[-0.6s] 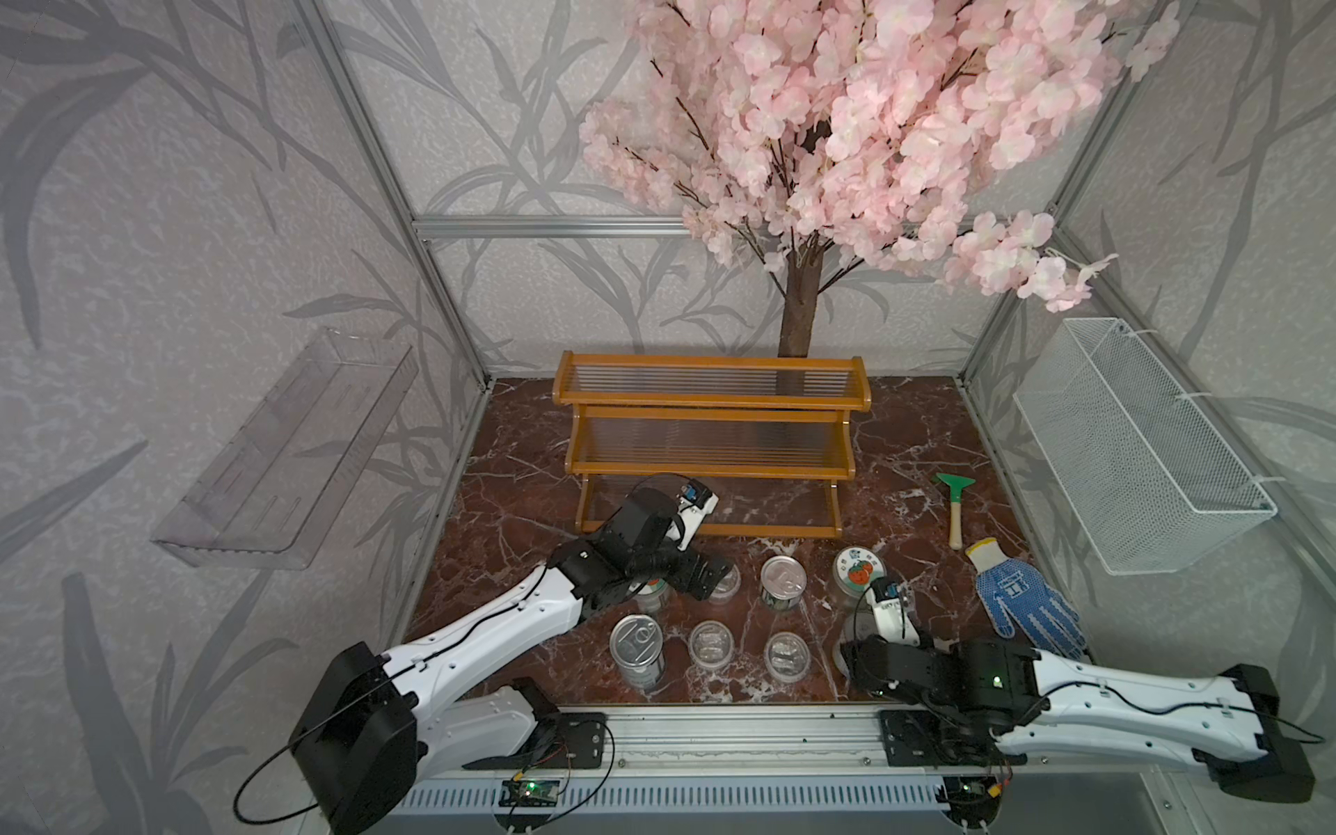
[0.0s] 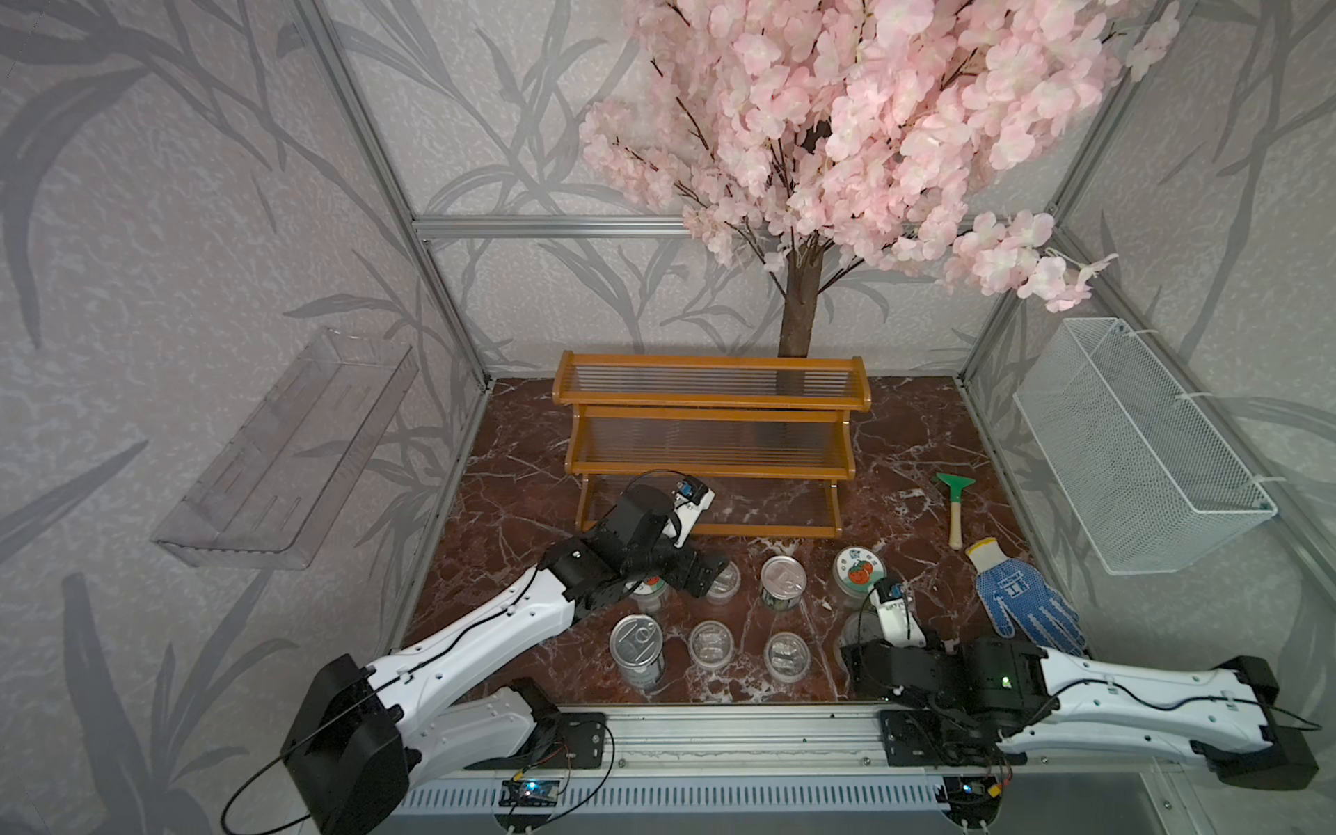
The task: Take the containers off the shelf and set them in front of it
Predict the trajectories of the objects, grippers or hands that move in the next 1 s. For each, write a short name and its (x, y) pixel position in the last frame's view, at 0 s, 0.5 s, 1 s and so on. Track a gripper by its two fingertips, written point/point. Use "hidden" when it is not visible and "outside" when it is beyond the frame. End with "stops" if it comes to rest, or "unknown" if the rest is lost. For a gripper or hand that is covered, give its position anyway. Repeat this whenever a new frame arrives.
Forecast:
robot's left gripper: (683, 529)/(727, 561) (603, 494)/(659, 502) (492, 522)/(548, 501)
robot's right gripper: (844, 653)/(900, 640) (870, 583)/(932, 577) (898, 515)/(951, 530)

